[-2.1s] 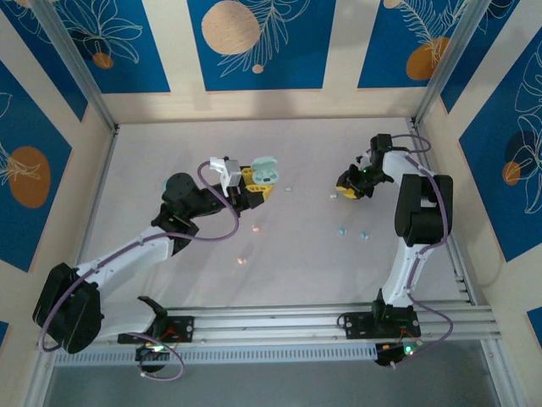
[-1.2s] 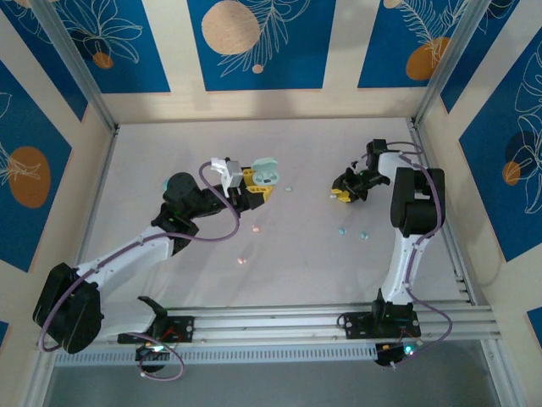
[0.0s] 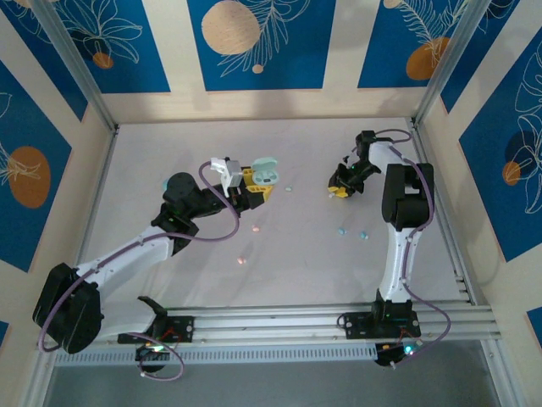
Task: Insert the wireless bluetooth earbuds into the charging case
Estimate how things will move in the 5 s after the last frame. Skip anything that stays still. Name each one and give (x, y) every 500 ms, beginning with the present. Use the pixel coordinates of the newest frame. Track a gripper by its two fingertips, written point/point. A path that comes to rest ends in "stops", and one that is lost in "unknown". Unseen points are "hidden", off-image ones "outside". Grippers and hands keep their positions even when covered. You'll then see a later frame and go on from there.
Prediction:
mint green charging case: (265, 173) (263, 170) (259, 169) (255, 168) (252, 167) (253, 167) (253, 168) (254, 168) (260, 170) stops
mint green earbud: (331, 195) (327, 196) (327, 198) (328, 200) (328, 202) (327, 204) (326, 207) (322, 198) (308, 180) (291, 175) (270, 174)
robot's left gripper: (268, 176)/(272, 186) (266, 174)/(271, 184) (258, 171)/(264, 181) (255, 169)/(261, 179) (256, 170)/(262, 179) (256, 170)/(262, 179) (256, 171)/(262, 180) (255, 170)/(262, 180) (262, 173)/(268, 182) stops
robot's right gripper: (329, 191)/(335, 194) (326, 192)/(330, 194) (321, 198)/(326, 198) (325, 198)/(329, 198) (329, 198)/(333, 198) (326, 201)/(330, 200) (326, 203)/(330, 202) (325, 194)/(329, 194) (310, 174)/(314, 175) (292, 169)/(296, 170) (268, 169)/(272, 169)

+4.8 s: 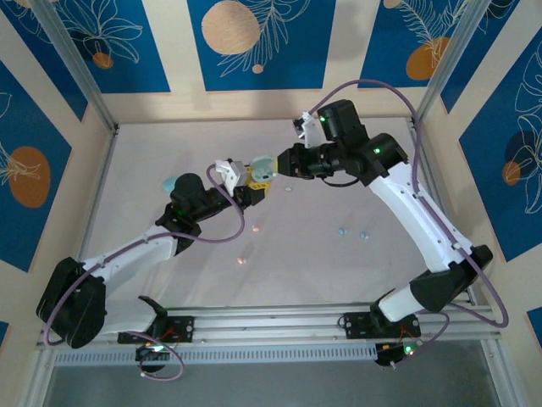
mint green charging case: (263, 170) (263, 170) (263, 171) (263, 171) (261, 171) (255, 171) (250, 170) stops
mint green earbud: (275, 174) (263, 175) (259, 176) hidden hidden hidden (246, 176) stops
robot's left gripper: (264, 172)/(270, 182) (264, 172)/(270, 182) (265, 173)/(271, 182) (266, 173)/(272, 182) (266, 172)/(272, 182) (263, 171)/(269, 180) (253, 172)/(259, 182) stops
robot's right gripper: (276, 168)/(280, 169) (263, 169)/(266, 169) (260, 172)/(264, 172) (258, 172)/(265, 172) (258, 170)/(267, 170) (310, 146)/(318, 149) (298, 179)/(306, 182) (281, 177)/(290, 177) (280, 184)/(288, 184) (283, 192)/(292, 192) (285, 188)/(294, 185)

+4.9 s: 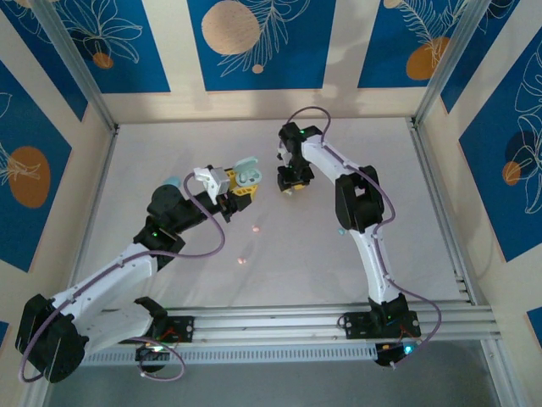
mint green charging case: (247, 172) (246, 172) (246, 172) (246, 171) (247, 171) (250, 172) (253, 172) (257, 173) (261, 174) stops
mint green earbud: (244, 178) (243, 178) (243, 178) (242, 177) (243, 177) (246, 178) (250, 178) (253, 178) (257, 179) stops
mint green earbud: (289, 192) (289, 192) (289, 192) (286, 194) (293, 181) (294, 177) (292, 175) (286, 174) (280, 174) (275, 175) (272, 176)
robot's left gripper: (249, 175)/(256, 185) (249, 174)/(256, 184) (249, 174)/(255, 184) (248, 174)/(255, 184) (249, 174)/(256, 183) (253, 175)/(259, 184) (256, 176)/(262, 185) (258, 176)/(264, 186) (263, 176)/(268, 186) stops
robot's right gripper: (285, 190)/(295, 188) (283, 192)/(291, 189) (284, 191)/(290, 189) (283, 193)/(287, 192) (289, 177)/(292, 180) (290, 171)/(291, 174) (292, 167)/(293, 170) (292, 165)/(293, 168) (278, 166)/(279, 168) (270, 170)/(271, 171) (269, 172)/(270, 173)

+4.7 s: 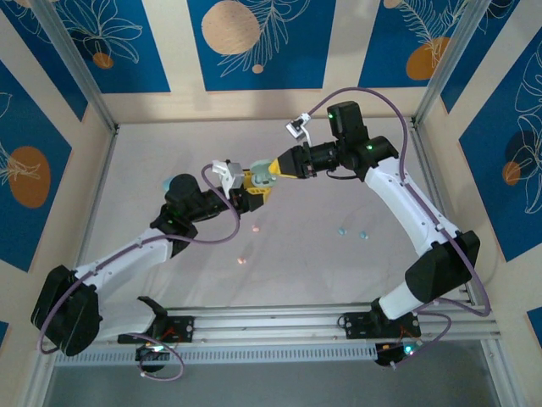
robot's right gripper: (269, 171)/(271, 172) (268, 172)/(270, 172) (267, 172)/(269, 172) (267, 171)/(271, 170) (267, 170)/(273, 169) (273, 164)/(280, 163) (268, 146)/(279, 147) (266, 166)/(274, 168) (267, 173)/(270, 178) (264, 175)/(266, 180) (265, 175)/(266, 179)

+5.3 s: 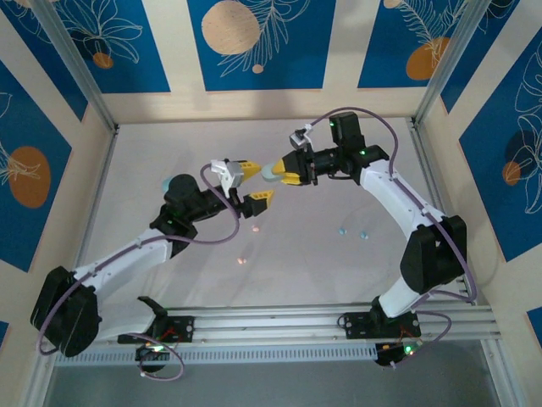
mint green charging case: (274, 172) (282, 174) (289, 177) (286, 181) stops
robot's left gripper: (261, 169)/(273, 191) (232, 167)/(253, 183) (220, 177)/(243, 189) (208, 181)/(233, 189) (207, 181)/(232, 187) (163, 209)/(187, 199) (133, 232)/(160, 221) (137, 233)/(162, 229) (135, 238)/(158, 239) (142, 241)/(154, 242) (163, 224)/(173, 226)
robot's right gripper: (274, 172)/(275, 176) (293, 173)/(295, 178) (285, 172)/(288, 177) (283, 178)/(288, 182) (289, 178)/(298, 185) (300, 166)/(311, 172) (296, 179)/(308, 182) (297, 182)/(309, 185) (301, 182)/(312, 186) (302, 181)/(314, 185) (308, 185)/(318, 190)

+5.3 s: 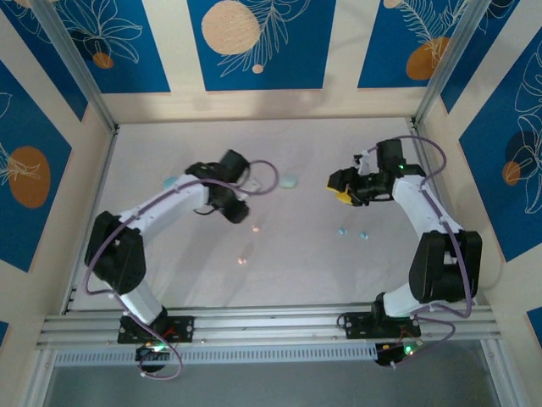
pink charging case: hidden hidden hidden (280, 244) (279, 245) (279, 245) (278, 246) (274, 229) (274, 198) stops
robot's left gripper: (233, 208)/(240, 215) (286, 226)/(289, 235) (281, 239)/(282, 253) (271, 226)/(278, 247) (216, 197)/(241, 208) (207, 198)/(231, 204) (206, 201)/(230, 207) (214, 200)/(236, 207) (246, 191)/(255, 212) (264, 192)/(270, 216) (272, 196)/(275, 211)
robot's right gripper: (326, 187)/(336, 195) (362, 185)/(370, 196) (360, 185)/(367, 195) (322, 200)/(334, 201) (291, 239)/(295, 226) (284, 251)/(284, 236) (282, 251)/(281, 238) (278, 234)/(280, 224) (277, 208)/(276, 198) stops

